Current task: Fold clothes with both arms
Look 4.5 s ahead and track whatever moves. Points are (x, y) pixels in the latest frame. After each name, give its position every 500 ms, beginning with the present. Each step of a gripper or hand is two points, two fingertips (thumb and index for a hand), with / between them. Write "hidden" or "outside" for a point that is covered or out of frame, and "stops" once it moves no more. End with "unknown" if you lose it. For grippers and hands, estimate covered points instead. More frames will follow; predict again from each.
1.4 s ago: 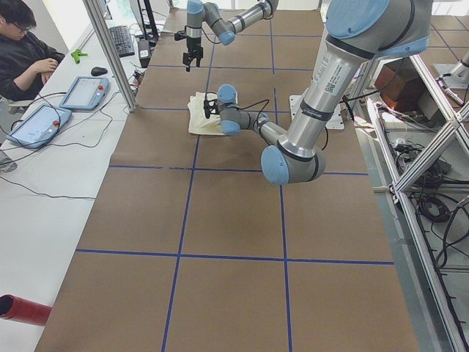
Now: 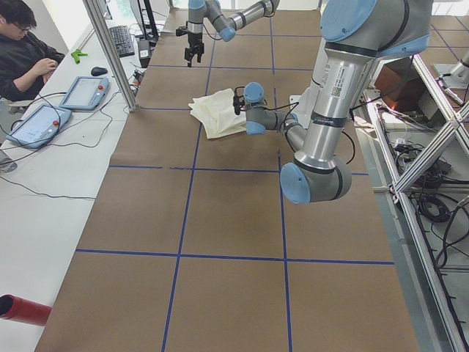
human hand on the right: (45, 76)/(45, 82) (45, 76)/(45, 82) (45, 76)/(45, 82) (45, 76)/(45, 82) (44, 76)/(45, 82) (44, 76)/(45, 82) (48, 70)/(51, 74) (51, 63)/(57, 65) outside outside
robot's left gripper: (258, 119)/(256, 102) (238, 124)/(238, 106) (202, 142)/(206, 124) (174, 181)/(184, 163) (179, 221)/(193, 201) (187, 241)/(198, 218) (195, 265)/(202, 238) (196, 258)/(203, 234) stops
robot's right gripper: (190, 68)/(199, 63) (195, 54)/(201, 49) (204, 37)/(206, 30) (220, 22)/(219, 14) (233, 14)/(233, 8) (233, 11)/(233, 6) (234, 9)/(235, 4) (235, 6)/(236, 1) stops

